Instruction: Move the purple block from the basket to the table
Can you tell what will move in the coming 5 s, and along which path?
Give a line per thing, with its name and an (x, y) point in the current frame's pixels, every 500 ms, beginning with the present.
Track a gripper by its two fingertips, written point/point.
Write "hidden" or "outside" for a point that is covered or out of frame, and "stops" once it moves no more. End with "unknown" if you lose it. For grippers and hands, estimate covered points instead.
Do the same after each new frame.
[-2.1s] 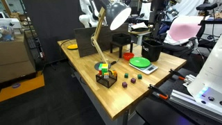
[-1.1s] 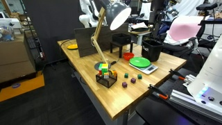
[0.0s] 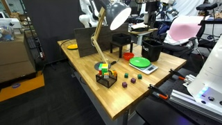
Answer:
gripper: (151, 29)/(147, 31) (151, 29)/(147, 31) (153, 27)/(148, 28) (150, 26)/(146, 27) (150, 26)/(146, 27) (144, 26)/(140, 27) (142, 27)/(138, 27) (142, 27)/(138, 28) (140, 27)/(137, 28) (138, 29)/(134, 30) (137, 29)/(132, 30)

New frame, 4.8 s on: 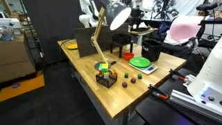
gripper: (137, 29)/(132, 30) (137, 29)/(132, 30) (133, 29)/(128, 29) (129, 31)/(124, 32) (128, 31)/(123, 31) (127, 31)/(122, 32) (127, 32)/(120, 32) (128, 32)/(120, 33) (128, 33)/(120, 34) stops

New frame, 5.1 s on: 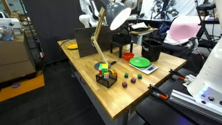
purple block: hidden hidden hidden hidden hidden (123, 30) (124, 28) (124, 32) (127, 38) (128, 38) (128, 48)
gripper: (128, 36)/(120, 37) (129, 38)/(121, 39) (126, 39)/(121, 39) (124, 39)/(122, 40) (124, 35)/(121, 35) (124, 31)/(122, 31) (125, 29)/(122, 29) (126, 33)/(123, 33) (129, 39)/(126, 39) (129, 39)/(126, 39) (130, 49)/(127, 50)

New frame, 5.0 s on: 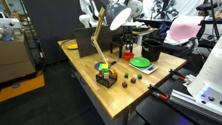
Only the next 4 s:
purple block: (128, 48) (130, 55) (129, 57) (128, 58) (126, 62) (125, 66) (123, 70) (122, 72) (122, 72)
gripper: (130, 49)/(127, 50) (132, 58)/(129, 59) (132, 59)/(129, 59) (129, 59)/(126, 59) (129, 62)/(126, 62) (129, 63)/(125, 64) (132, 61)/(122, 62) (135, 54)/(125, 54) (136, 52)/(126, 52)

